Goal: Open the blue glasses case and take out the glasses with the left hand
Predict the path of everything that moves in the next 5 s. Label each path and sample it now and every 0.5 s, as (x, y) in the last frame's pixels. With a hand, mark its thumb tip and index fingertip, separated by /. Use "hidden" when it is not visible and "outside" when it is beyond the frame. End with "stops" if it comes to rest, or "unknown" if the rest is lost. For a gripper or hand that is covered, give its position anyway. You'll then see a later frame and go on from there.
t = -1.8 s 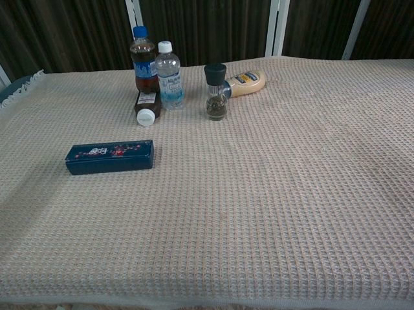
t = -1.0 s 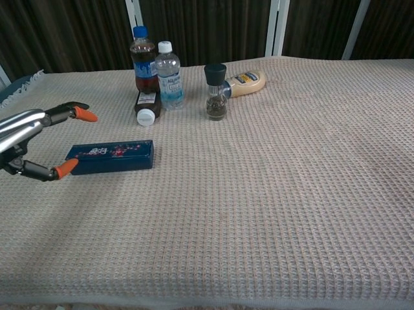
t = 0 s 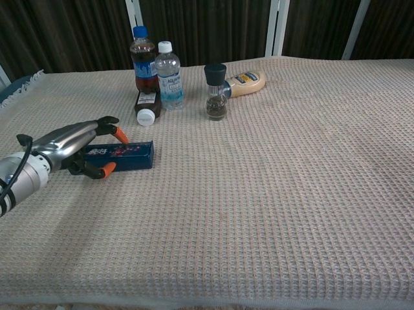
blue glasses case: (110, 158) (110, 160) (105, 158) (107, 158) (110, 159) (109, 160) (102, 160) (85, 166) (73, 189) (66, 212) (76, 229)
wire-frame glasses: hidden hidden (101, 167) hidden hidden hidden hidden hidden hidden (87, 197) (95, 207)
left robot hand: (115, 163)/(127, 143) (116, 161)/(126, 146) (117, 148)/(121, 136) (122, 134)/(126, 108) (97, 132)/(109, 126) (70, 147)/(85, 160) (45, 147)/(57, 159) (32, 159)/(41, 177) (52, 184)/(66, 200) (75, 204)/(91, 219) (108, 199)/(115, 219)

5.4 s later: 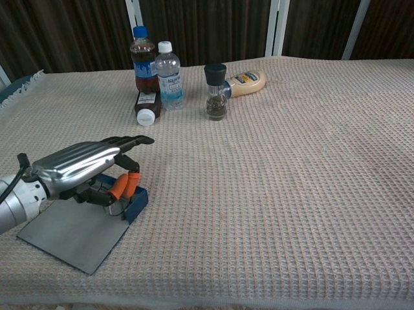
blue glasses case: (84, 221) (90, 207) (90, 207) (90, 207) (90, 207) (90, 207) (90, 207) (90, 206) (84, 198) (80, 182) (76, 162)
wire-frame glasses: (100, 199) (94, 186) (94, 186) (94, 186) (94, 186) (94, 186) (94, 186) (95, 185) (93, 176) (88, 161) (80, 142)
left robot hand: (125, 175)/(127, 197) (121, 154)/(125, 170) (111, 149)/(129, 134) (85, 170)/(101, 157) (81, 178)/(95, 166) (89, 175)/(101, 166) (96, 173)/(107, 165) (98, 172)/(107, 165) (97, 164)/(106, 158) (92, 149)/(100, 143) (82, 129)/(89, 122)

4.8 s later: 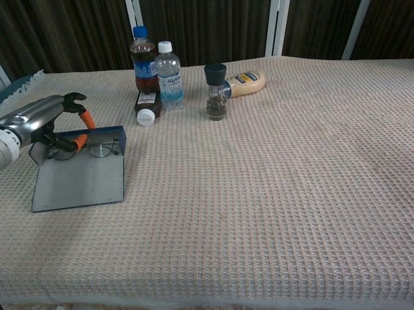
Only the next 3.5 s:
blue glasses case: (78, 169) (73, 151) (74, 145) (72, 142) (72, 144) (74, 132) stops
wire-frame glasses: (83, 148) (75, 133) (74, 129) (71, 127) (72, 162) (74, 171) stops
left robot hand: (86, 136)/(93, 129) (77, 120)/(83, 113) (76, 115)/(82, 108) (73, 112)/(79, 105) (75, 115)/(80, 107) (73, 105)/(78, 98) (73, 122)/(79, 93) (78, 132)/(87, 93)

